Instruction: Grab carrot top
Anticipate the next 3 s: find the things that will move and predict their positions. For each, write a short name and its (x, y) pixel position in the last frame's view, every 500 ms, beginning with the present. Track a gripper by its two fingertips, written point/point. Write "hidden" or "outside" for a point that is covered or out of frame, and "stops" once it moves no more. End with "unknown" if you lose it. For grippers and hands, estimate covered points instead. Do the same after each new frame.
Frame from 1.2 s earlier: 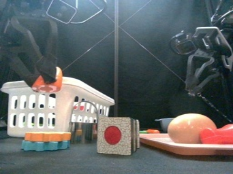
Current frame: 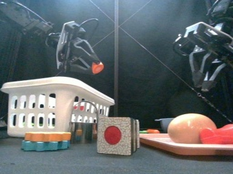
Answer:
orange toy carrot piece: (97, 68) (94, 71) (90, 77) (89, 79) stops
left gripper: (99, 63)/(92, 73) (94, 68)/(88, 77) (90, 74)/(84, 82) (89, 78)/(82, 85) stops
right gripper: (197, 87)/(205, 90) (184, 96)/(200, 109) (188, 115)/(212, 131) (179, 121)/(204, 134) (177, 123)/(198, 134) (177, 126)/(195, 134) (178, 128)/(193, 134)

